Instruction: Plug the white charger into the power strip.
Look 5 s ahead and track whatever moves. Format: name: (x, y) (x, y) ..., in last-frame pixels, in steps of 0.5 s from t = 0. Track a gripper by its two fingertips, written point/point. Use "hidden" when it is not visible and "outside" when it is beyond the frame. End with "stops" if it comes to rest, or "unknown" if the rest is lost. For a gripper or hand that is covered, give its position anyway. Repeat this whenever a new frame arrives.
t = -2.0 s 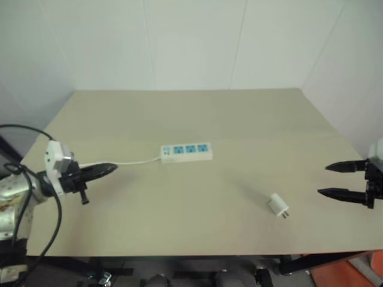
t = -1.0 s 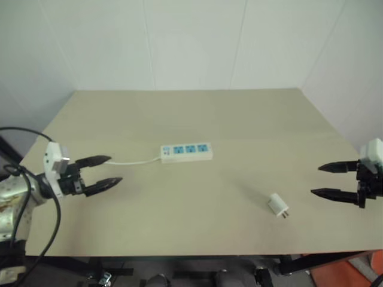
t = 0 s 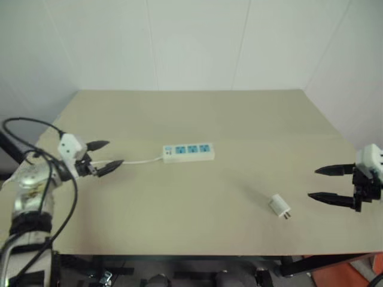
white power strip: (189, 152) (187, 152) (193, 152) (191, 153) (189, 154) (192, 168) (192, 176) stops
left gripper: (110, 142)/(124, 160) (139, 150)/(151, 166) (150, 152)/(163, 166) (156, 160)/(165, 168) (163, 169)/(164, 172) (165, 179)/(169, 187) (165, 184)/(172, 200) (159, 168)/(168, 187) (165, 169)/(173, 188) (169, 171)/(177, 189) (170, 171)/(177, 188)
right gripper: (314, 172)/(308, 194) (279, 161)/(269, 186) (264, 164)/(253, 189) (265, 165)/(252, 188) (266, 164)/(252, 187) (262, 168)/(249, 189) (259, 170)/(245, 191) (258, 169)/(245, 191) (258, 170)/(245, 192) (258, 174)/(245, 198) (258, 174)/(245, 198)

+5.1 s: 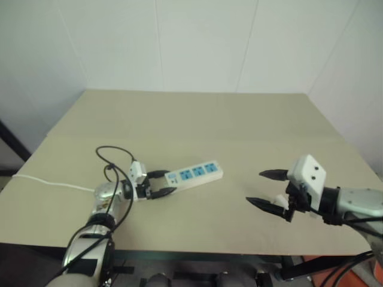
white power strip: (194, 176) (200, 187) (204, 190) (206, 191) (206, 191) (206, 191) (205, 192) (205, 198) (206, 205) stops
white charger: (282, 207) (284, 207) (285, 207) (285, 207) (285, 207) (287, 207) (269, 191) (225, 163) (204, 168) (198, 182) (194, 188)
left gripper: (171, 172)/(177, 188) (176, 178)/(180, 197) (179, 179)/(182, 199) (181, 181)/(183, 201) (181, 181)/(183, 202) (180, 181)/(183, 202) (180, 181)/(182, 202) (180, 186)/(182, 208) (180, 193)/(181, 215) stops
right gripper: (259, 174)/(245, 198) (290, 170)/(274, 188) (291, 180)/(273, 196) (287, 188)/(269, 200) (285, 193)/(266, 203) (283, 195)/(270, 204) (265, 181)/(257, 189) (226, 153)/(218, 162) (203, 157)/(198, 166) (196, 172)/(193, 183) (192, 178)/(189, 189)

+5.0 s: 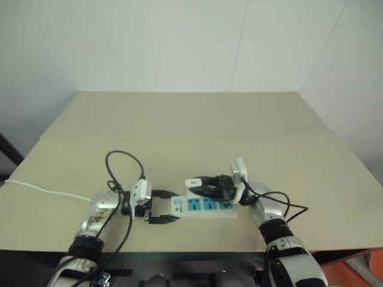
right gripper: (192, 178)/(189, 189) (190, 182)/(186, 193) (189, 180)/(185, 191) (188, 181)/(185, 192) (188, 184)/(185, 195) (188, 184)/(186, 195) (187, 185)/(185, 196) (186, 184)/(184, 195) (187, 184)/(184, 194) stops

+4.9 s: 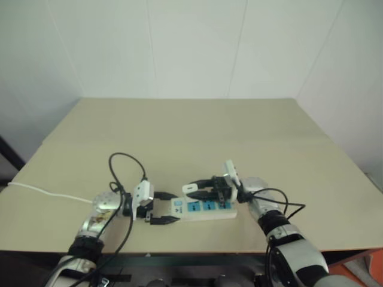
white power strip: (204, 208) (204, 208) (202, 211) (199, 204) (194, 199) (206, 208) stops
white charger: (191, 193) (195, 192) (209, 191) (204, 181) (200, 172) (186, 166) (196, 178) (196, 187) (193, 193) (194, 195) (195, 197)
left gripper: (178, 197)/(181, 218) (179, 197)/(181, 218) (177, 199)/(178, 222) (172, 194)/(174, 217) (168, 191)/(172, 213) (180, 196)/(181, 218) stops
right gripper: (188, 184)/(186, 195) (194, 183)/(191, 194) (211, 184)/(206, 194) (205, 172)/(202, 184) (200, 165)/(194, 175) (187, 161)/(180, 170) (195, 170)/(193, 183) (196, 177)/(192, 190) (193, 183)/(189, 196) (194, 185)/(190, 198) (195, 188)/(191, 201)

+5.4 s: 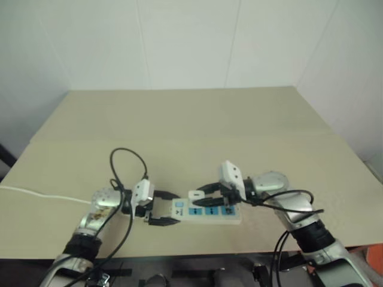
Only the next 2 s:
left gripper: (181, 198)/(181, 221) (179, 198)/(179, 221) (168, 194)/(168, 219) (150, 189)/(149, 215) (132, 183)/(131, 212)
right gripper: (196, 190)/(192, 203) (193, 190)/(190, 202) (203, 185)/(200, 200) (219, 177)/(218, 197) (235, 170)/(236, 194)

